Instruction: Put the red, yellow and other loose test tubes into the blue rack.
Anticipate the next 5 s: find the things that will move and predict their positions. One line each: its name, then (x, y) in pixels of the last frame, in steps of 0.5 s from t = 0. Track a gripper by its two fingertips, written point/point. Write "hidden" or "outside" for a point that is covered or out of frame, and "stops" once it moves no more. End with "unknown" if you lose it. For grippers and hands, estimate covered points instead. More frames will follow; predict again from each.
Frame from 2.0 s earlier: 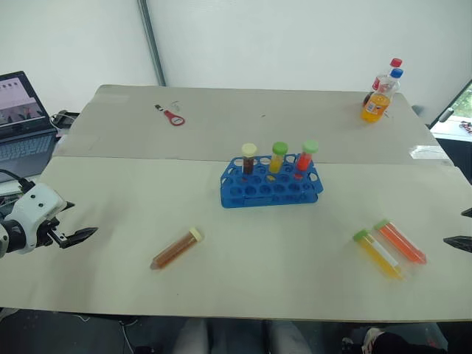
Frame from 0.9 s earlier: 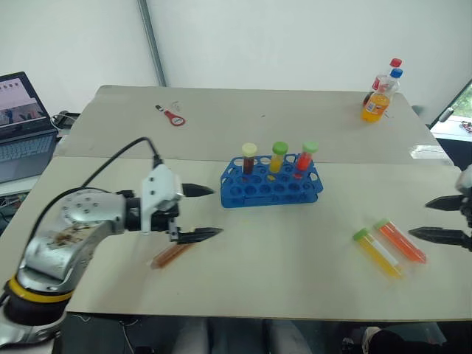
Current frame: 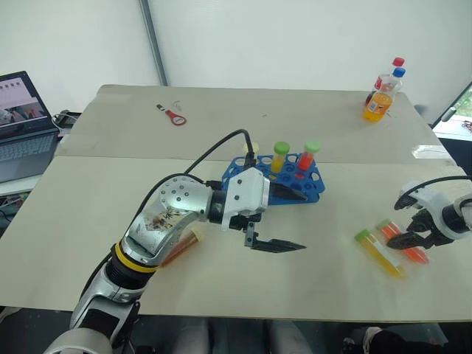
red test tube with green cap: (402, 242) (407, 240) (366, 182) (321, 159) (317, 166) (315, 170) (318, 179) stops
yellow test tube with green cap: (381, 254) (381, 254) (381, 254) (381, 254) hidden (381, 254) (381, 254) (381, 254) (381, 256) (342, 220) (290, 173)
left gripper: (307, 247)/(308, 198) (310, 246)/(311, 196) (272, 225)/(267, 184) (260, 208)/(247, 173) (260, 211)/(249, 175) (263, 211)/(251, 175) (266, 214)/(253, 177) (275, 260)/(276, 215) (280, 263)/(283, 218) (250, 241)/(247, 202) (232, 218)/(222, 183)
right gripper: (386, 245)/(406, 229) (392, 240)/(405, 231) (353, 180)/(369, 171) (310, 154)/(328, 151) (307, 162)/(324, 159) (306, 164)/(323, 163) (335, 195)/(362, 183) (367, 253)/(389, 237) (366, 257)/(380, 245) (328, 220)/(344, 209) (279, 171)/(296, 164)

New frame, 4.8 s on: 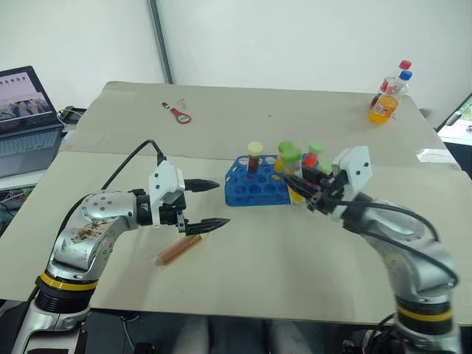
yellow test tube with green cap: (294, 177) (283, 168) (281, 166) (284, 169) (287, 178) (288, 179) (289, 181) (289, 181) (289, 181) (292, 181) (294, 181)
brown test tube with cream cap: (178, 248) (178, 248) (178, 248) (178, 248) (178, 248) (178, 248) (178, 248) (179, 245) (177, 239) (217, 189) (252, 160)
left gripper: (230, 220)/(221, 185) (235, 217)/(224, 181) (238, 217)/(227, 181) (241, 214)/(228, 180) (236, 218)/(222, 187) (218, 232)/(204, 209) (201, 247)/(187, 230) (196, 248)/(184, 233) (192, 242)/(186, 230) (231, 188)/(223, 175) (265, 156)/(254, 145)
right gripper: (283, 176)/(300, 167) (273, 164)/(291, 159) (272, 160)/(290, 157) (276, 164)/(293, 162) (273, 186)/(292, 180) (270, 225)/(282, 205) (266, 263)/(272, 229) (269, 273)/(276, 239) (273, 272)/(279, 237) (286, 249)/(297, 216) (295, 234)/(312, 205)

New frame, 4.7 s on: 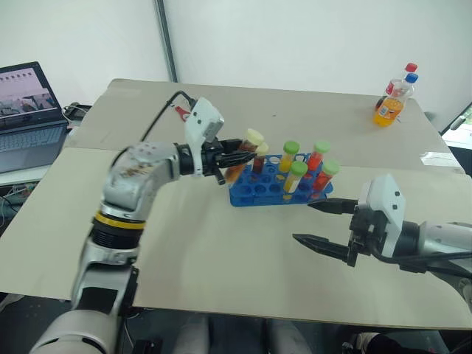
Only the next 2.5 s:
brown test tube with cream cap: (243, 158) (257, 162) (271, 166) (271, 171) (266, 177) (262, 183)
left gripper: (257, 154)/(246, 142) (270, 158)/(259, 147) (283, 162)/(271, 152) (272, 173)/(259, 159) (248, 190)/(235, 168) (220, 204)/(205, 175)
right gripper: (292, 235)/(307, 204) (296, 233)/(315, 206) (301, 231)/(323, 208) (304, 225)/(327, 201) (310, 215)/(333, 190) (322, 209)/(342, 181)

